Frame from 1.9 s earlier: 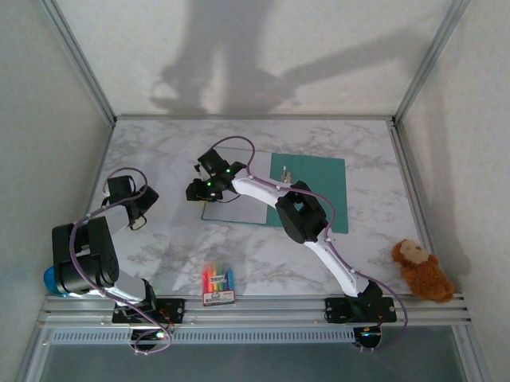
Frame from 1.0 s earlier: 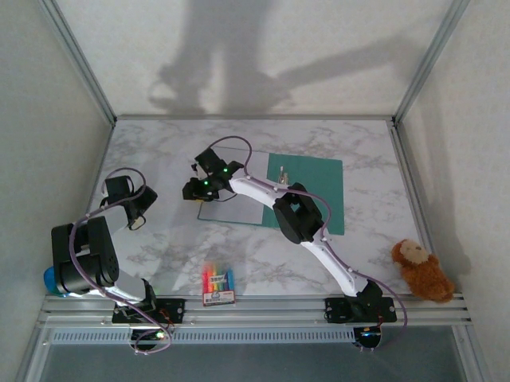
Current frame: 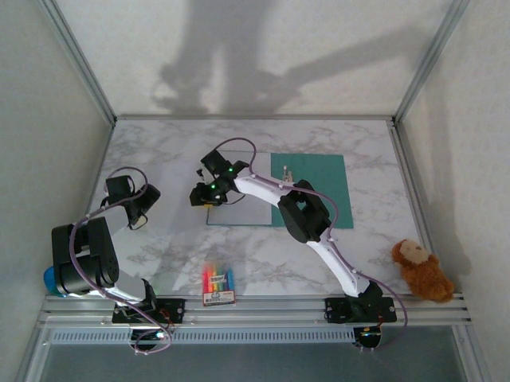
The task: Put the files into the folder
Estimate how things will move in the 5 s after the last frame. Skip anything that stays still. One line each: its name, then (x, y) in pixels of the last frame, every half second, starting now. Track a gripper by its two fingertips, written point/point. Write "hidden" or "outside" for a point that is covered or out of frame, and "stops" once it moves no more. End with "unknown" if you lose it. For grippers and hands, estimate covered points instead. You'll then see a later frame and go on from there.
robot's left gripper: (139, 210)/(153, 194) (139, 211)/(153, 194) (139, 210)/(154, 194) (140, 210)/(155, 194) (140, 210)/(155, 193) (144, 209)/(158, 193) (148, 209)/(160, 194) (152, 210)/(162, 196) (155, 208)/(161, 198) (157, 206)/(161, 199) (157, 201)/(160, 195)
robot's right gripper: (194, 205)/(202, 205) (187, 193)/(195, 194) (191, 195)/(199, 197) (185, 198)/(193, 200) (182, 199)/(190, 201) (178, 199)/(186, 202) (177, 200)/(184, 203) (176, 200)/(183, 203) (174, 199)/(182, 202) (179, 190)/(186, 194) (200, 153)/(208, 158)

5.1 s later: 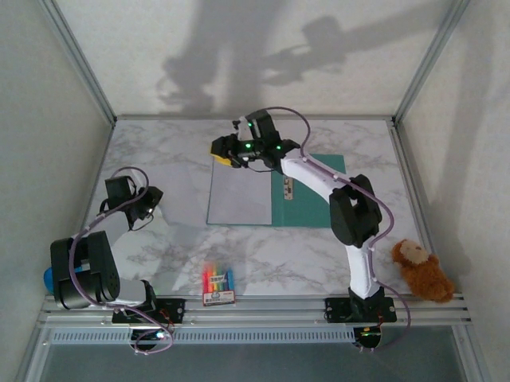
white paper sheets: (175, 196) (181, 187) (191, 178) (217, 171) (242, 165) (264, 160) (270, 161) (273, 161) (274, 161) (275, 161) (284, 164)
robot's left gripper: (157, 199)/(160, 194) (159, 196)/(162, 191) (179, 174)/(183, 169) (220, 150)/(224, 146) (235, 142)/(239, 138) (247, 159)/(250, 155) (252, 161)/(255, 157) (256, 161)/(259, 157) (254, 159)/(257, 155) (251, 161)/(259, 153) (242, 166)/(255, 157)
robot's right gripper: (209, 153)/(216, 158) (244, 162)/(250, 169) (268, 169)/(272, 178) (284, 163)/(285, 171) (285, 165)/(287, 176) (283, 159)/(284, 168) (283, 159)/(283, 167) (283, 159)/(283, 166) (283, 159)/(283, 165) (284, 167)/(284, 167) (305, 166)/(305, 166)

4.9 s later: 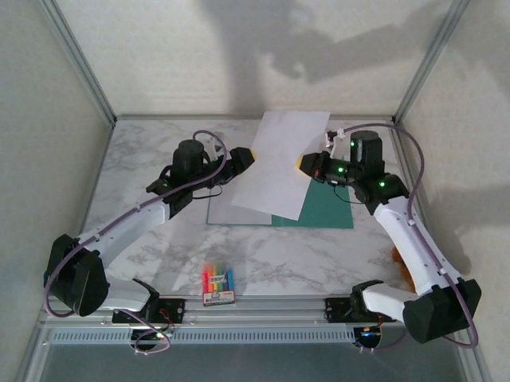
white paper sheets: (280, 163) (306, 172) (324, 177) (319, 176) (305, 182) (290, 192) (281, 201) (285, 205) (289, 209) stops
green folder with metal clip: (279, 189) (279, 189) (279, 189) (275, 191) (265, 197) (260, 199) (257, 201) stops
robot's left gripper: (242, 167)/(255, 157) (244, 180)/(258, 170) (249, 200)/(262, 189) (243, 209)/(256, 199) (221, 211)/(234, 201) (215, 214)/(229, 203) (213, 213)/(228, 201) stops
robot's right gripper: (297, 164)/(297, 164) (322, 176)/(322, 176) (325, 176)/(325, 176) (321, 174)/(321, 174) (298, 173)/(298, 173) (276, 163)/(276, 163) (296, 199)/(296, 199) (301, 202)/(301, 202) (306, 207)/(306, 207) stops

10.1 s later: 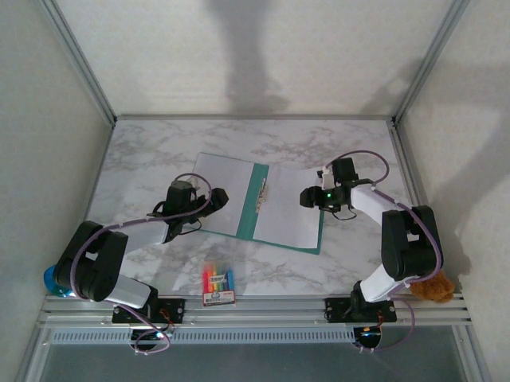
white paper sheets: (289, 206) (290, 207) (290, 207) (291, 208) (299, 205) (303, 200) stops
robot's left gripper: (206, 206)/(225, 196) (206, 207)/(225, 197) (206, 206)/(225, 196) (202, 208)/(223, 198) (210, 214)/(230, 203) (217, 224)/(239, 214) (237, 170)/(261, 168) (259, 169)/(277, 168) (264, 171)/(281, 171) (266, 176)/(282, 176) (269, 177)/(283, 177)
robot's right gripper: (302, 202)/(316, 205) (302, 204)/(316, 207) (310, 200)/(329, 203) (320, 190)/(340, 195) (316, 183)/(335, 190) (313, 181)/(331, 188) (309, 174)/(325, 182) (302, 180)/(316, 188) (300, 181)/(314, 188) stops

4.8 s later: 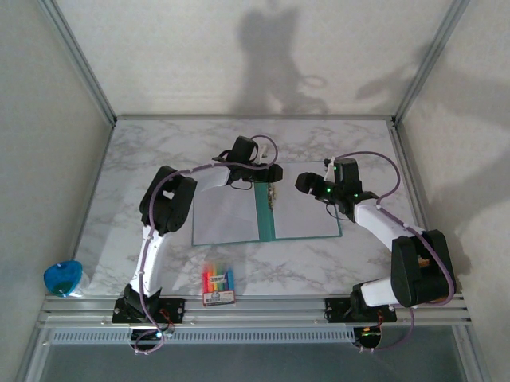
robot's left gripper: (267, 176)/(282, 176) (269, 179)/(283, 178) (270, 178)/(283, 178) (274, 184)/(287, 185) (264, 181)/(277, 182) (234, 175)/(250, 174) (219, 198)/(236, 194) (216, 206)/(233, 202) (216, 208)/(232, 204) stops
robot's right gripper: (297, 182)/(312, 189) (297, 182)/(312, 189) (297, 182)/(312, 189) (296, 183)/(311, 189) (296, 183)/(311, 190) (278, 181)/(295, 187) (267, 186)/(285, 190) (265, 193)/(280, 195) (265, 193)/(273, 194) stops

